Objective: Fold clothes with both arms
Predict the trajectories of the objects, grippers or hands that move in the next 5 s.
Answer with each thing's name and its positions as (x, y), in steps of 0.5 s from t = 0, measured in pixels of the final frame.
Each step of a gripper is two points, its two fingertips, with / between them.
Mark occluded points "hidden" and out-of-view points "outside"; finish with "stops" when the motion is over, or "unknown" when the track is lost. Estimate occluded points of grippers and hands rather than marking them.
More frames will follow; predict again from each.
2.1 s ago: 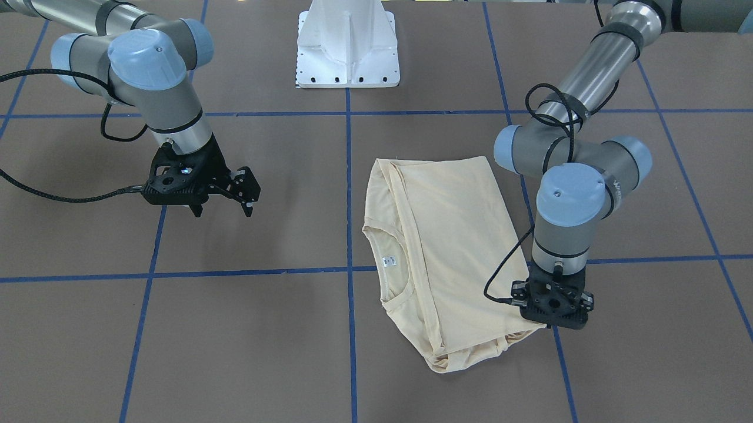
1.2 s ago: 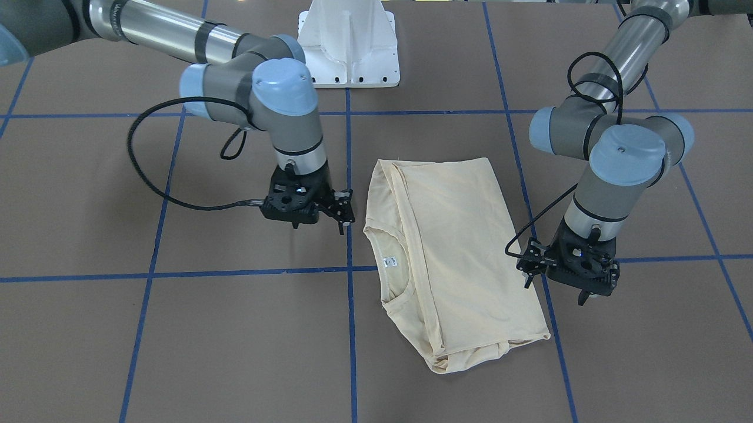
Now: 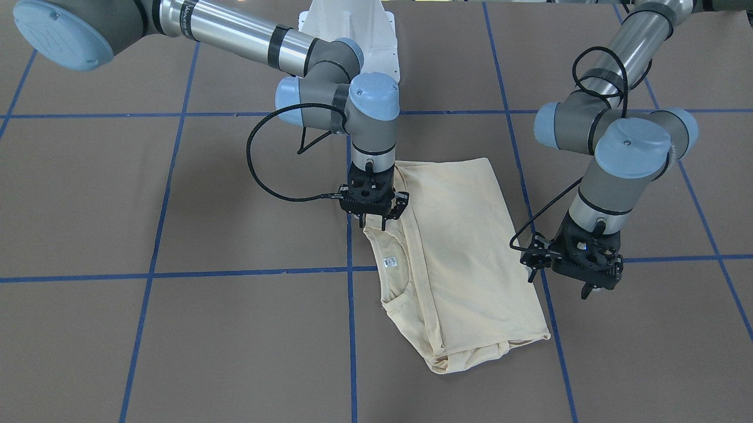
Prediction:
cream T-shirt: (448, 262) (448, 262) (441, 262) (411, 251) (371, 232) (355, 224) stops
robot's right gripper: (383, 229)/(363, 226) (377, 229)/(365, 227) (364, 233)/(363, 233) (304, 216)/(304, 216) (282, 174)/(281, 174) (291, 170)/(277, 169) (334, 153)/(295, 148) (336, 143)/(306, 143) (331, 138)/(314, 139) (321, 137)/(319, 137) (304, 137)/(304, 137)

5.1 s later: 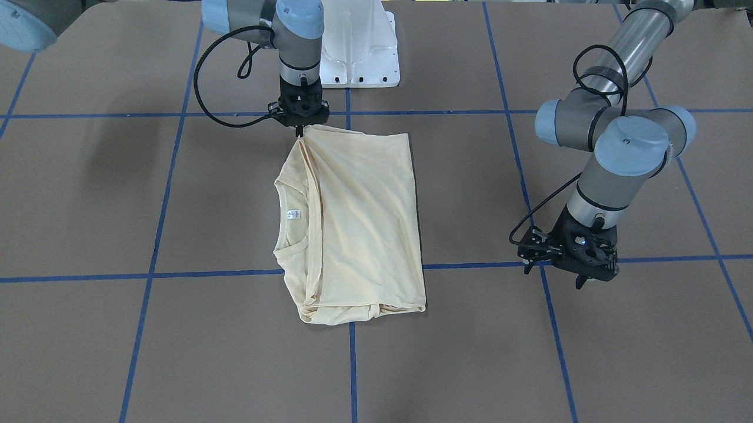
robot's left gripper: (573, 287)/(526, 273) (574, 287)/(527, 273) (564, 276)/(518, 262) (500, 208)/(459, 198) (440, 148)/(404, 140) (416, 133)/(386, 128) (403, 139)/(388, 137) (404, 141)/(390, 139) (397, 140)/(396, 140) stops
robot's right gripper: (300, 135)/(300, 135) (305, 123)/(288, 122) (312, 136)/(273, 133) (279, 145)/(236, 144) (243, 148)/(202, 151) (238, 150)/(198, 153) (239, 150)/(199, 153) (239, 151)/(199, 154) (251, 155)/(211, 157) (299, 155)/(263, 148) (314, 154)/(284, 147)

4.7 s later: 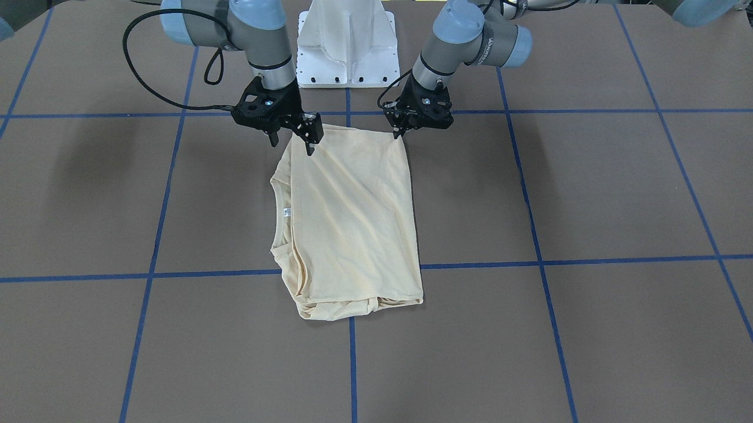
cream T-shirt: (349, 222) (349, 222) (349, 222) (349, 222) (349, 222) (349, 222) (349, 221) (348, 219) (347, 216) (346, 211) (345, 207)
robot's left gripper: (396, 139)/(395, 139) (396, 139)/(395, 139) (396, 139)/(395, 139) (396, 138)/(395, 138) (396, 138)/(395, 138) (396, 138)/(395, 138) (396, 138)/(395, 138) (395, 138)/(395, 137) (390, 125)/(390, 125) (390, 95)/(389, 94) (397, 124)/(396, 124)
robot's right gripper: (309, 154)/(276, 146) (311, 154)/(285, 148) (308, 154)/(287, 150) (305, 155)/(286, 151) (304, 154)/(285, 150) (303, 154)/(285, 150) (300, 154)/(289, 151) (298, 150)/(297, 150) (298, 137)/(297, 137) (293, 109)/(292, 109) (294, 141)/(294, 141)

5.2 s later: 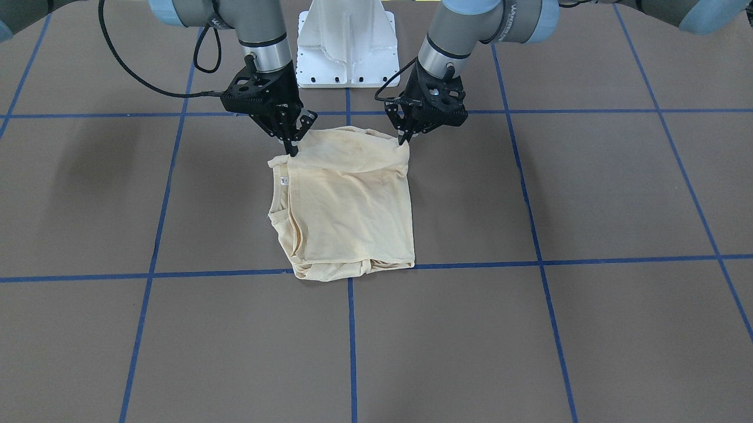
cream T-shirt: (345, 204) (346, 218) (347, 232) stops
robot's left gripper: (401, 144)/(399, 144) (410, 188)/(409, 188) (412, 235)/(411, 235) (433, 255)/(408, 251) (476, 249)/(433, 237) (482, 249)/(439, 237) (482, 248)/(439, 237) (482, 248)/(439, 237) (483, 248)/(440, 236) (487, 247)/(444, 236) (488, 245)/(445, 233)
robot's right gripper: (293, 155)/(293, 155) (294, 188)/(293, 188) (293, 234)/(292, 234) (305, 250)/(287, 245) (351, 220)/(311, 212) (372, 207)/(340, 199) (362, 229)/(342, 224) (340, 260)/(320, 256) (361, 285)/(342, 282) (347, 245)/(323, 241) (331, 233)/(310, 231)

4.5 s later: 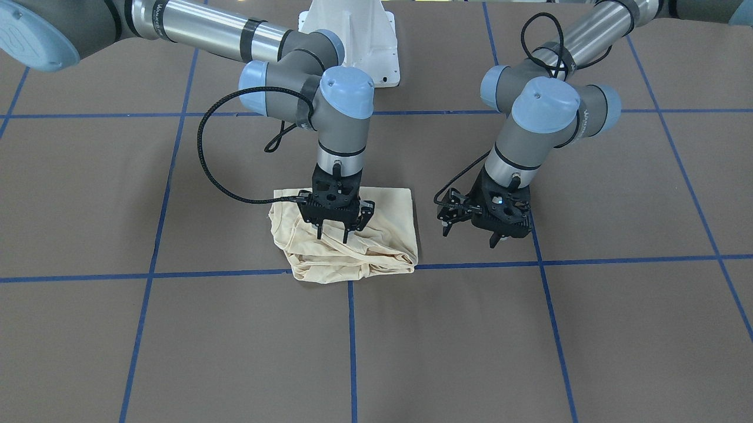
robot's left gripper: (487, 247)/(444, 236) (489, 244)/(446, 233) (490, 244)/(447, 233) (492, 244)/(449, 233) (492, 244)/(449, 233) (491, 244)/(449, 233) (490, 241)/(447, 229) (489, 221)/(448, 207) (536, 225)/(492, 207) (683, 234)/(629, 212) outside/(750, 180)
robot's right gripper: (345, 243)/(321, 239) (330, 233)/(310, 231) (329, 224)/(313, 228) (326, 223)/(313, 228) (308, 242)/(308, 242) (306, 277)/(306, 277) (328, 281)/(308, 287) (322, 254)/(274, 264) (232, 229)/(179, 236) (67, 221)/(5, 236) outside

